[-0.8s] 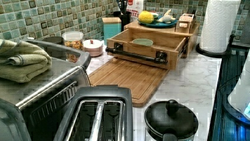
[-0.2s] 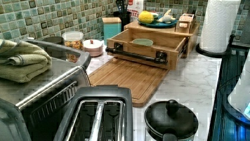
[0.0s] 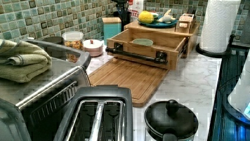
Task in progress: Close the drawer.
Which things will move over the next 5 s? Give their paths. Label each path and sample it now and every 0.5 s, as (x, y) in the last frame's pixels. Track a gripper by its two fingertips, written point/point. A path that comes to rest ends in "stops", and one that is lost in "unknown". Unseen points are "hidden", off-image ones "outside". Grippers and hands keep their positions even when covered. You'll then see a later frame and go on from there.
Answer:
wooden drawer with black handle: (147, 48) (147, 48) (147, 48) (147, 48) (147, 48) (147, 48) (150, 45) (154, 42) (159, 37) stops
light green bowl: (143, 44) (143, 44) (143, 44) (143, 44) (143, 44) (143, 44) (146, 42) (148, 40) hidden hidden hidden
robot gripper: (123, 22)/(126, 22) (118, 29)/(121, 29) (111, 39)/(114, 39) (115, 54)/(119, 53) (124, 59)/(127, 59) (133, 65)/(136, 64) (136, 62)/(140, 62) (140, 57)/(143, 57) (148, 49)/(150, 49) (148, 47)/(151, 47) (148, 46)/(151, 46)

